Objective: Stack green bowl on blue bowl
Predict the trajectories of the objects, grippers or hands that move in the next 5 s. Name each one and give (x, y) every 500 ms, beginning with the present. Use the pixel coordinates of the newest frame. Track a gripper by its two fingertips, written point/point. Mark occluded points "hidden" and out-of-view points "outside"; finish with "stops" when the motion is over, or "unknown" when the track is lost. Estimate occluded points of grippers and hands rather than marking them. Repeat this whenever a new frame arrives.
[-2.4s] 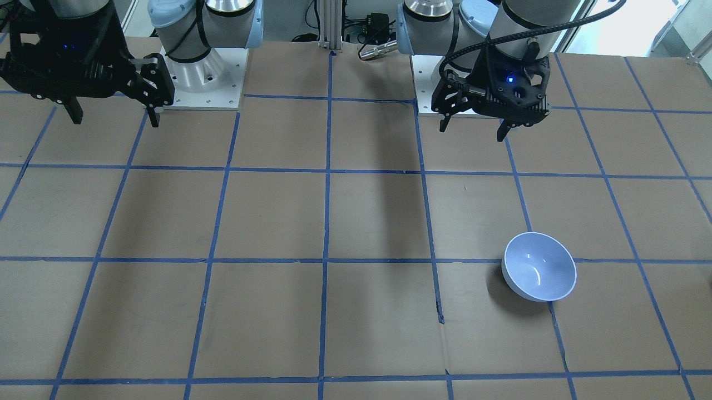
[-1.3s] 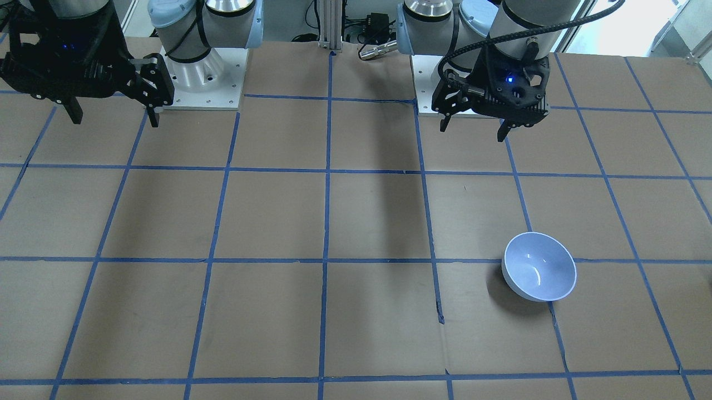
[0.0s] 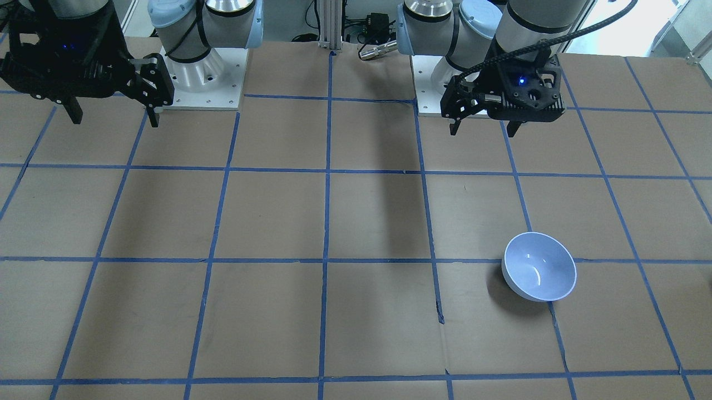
robot's left gripper: (506, 134)/(454, 132) (528, 141)/(476, 139) (589, 158)/(537, 149) (651, 184)/(599, 166) (705, 204)/(656, 181) outside/(683, 190) outside outside outside outside outside

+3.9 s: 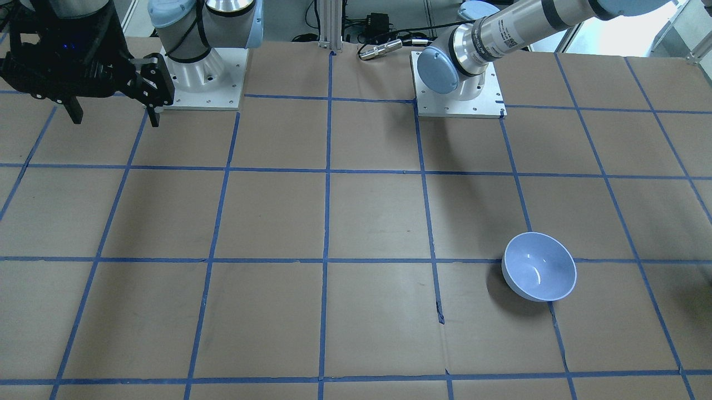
robot's left gripper: outside outside outside outside outside outside outside outside outside outside outside/(711, 265)

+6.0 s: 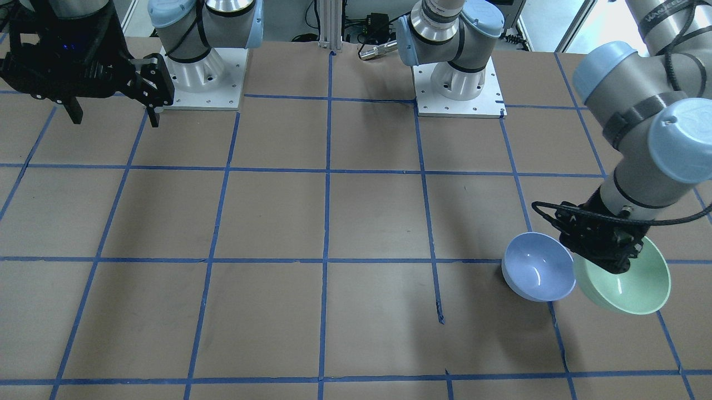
green bowl: (622, 276) (588, 265) (568, 261) (558, 261) (544, 266) stops
robot's left gripper: (580, 251)/(577, 249) (544, 247)/(541, 246) (529, 246)/(526, 245) (522, 243)/(519, 242) (524, 246)/(512, 239) (538, 243)/(497, 223) (524, 220)/(475, 208) (505, 191)/(454, 184) (507, 159)/(454, 152) (507, 153)/(455, 146) (508, 153)/(455, 146)

